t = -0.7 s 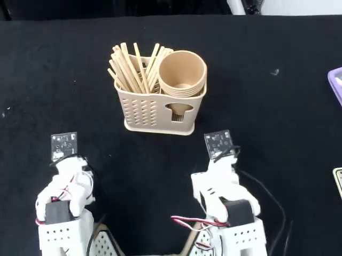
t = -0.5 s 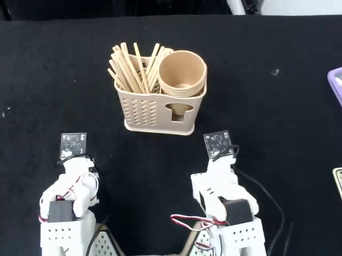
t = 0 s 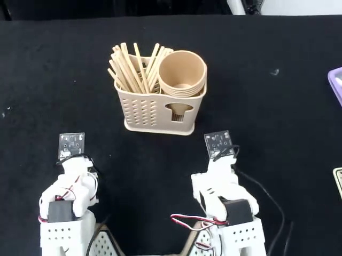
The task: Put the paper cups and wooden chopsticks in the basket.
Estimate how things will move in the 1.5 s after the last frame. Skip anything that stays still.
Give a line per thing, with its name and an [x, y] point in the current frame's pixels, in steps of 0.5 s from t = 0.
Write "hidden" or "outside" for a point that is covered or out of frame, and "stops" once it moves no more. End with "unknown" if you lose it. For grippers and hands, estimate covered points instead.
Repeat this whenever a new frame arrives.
pale-cased phone: [338, 180] [338, 180] [338, 180] [338, 188]

